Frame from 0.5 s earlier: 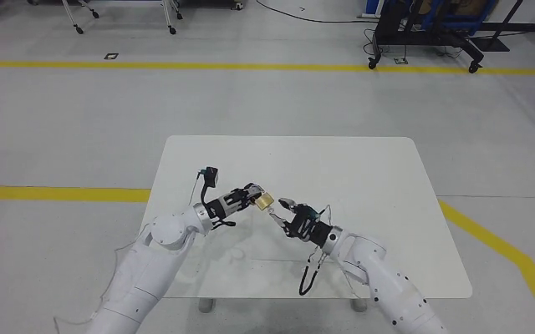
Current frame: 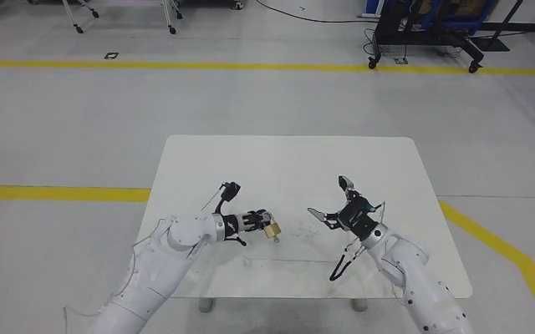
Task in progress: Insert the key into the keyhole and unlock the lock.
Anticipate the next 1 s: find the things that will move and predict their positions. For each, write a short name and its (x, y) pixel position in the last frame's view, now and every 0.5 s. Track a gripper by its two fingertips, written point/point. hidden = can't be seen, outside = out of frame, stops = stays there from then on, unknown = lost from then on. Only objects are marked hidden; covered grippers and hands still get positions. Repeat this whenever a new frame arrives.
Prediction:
robot's left gripper: (272, 217)/(272, 217) (273, 220)/(276, 218) (257, 210)/(277, 199)

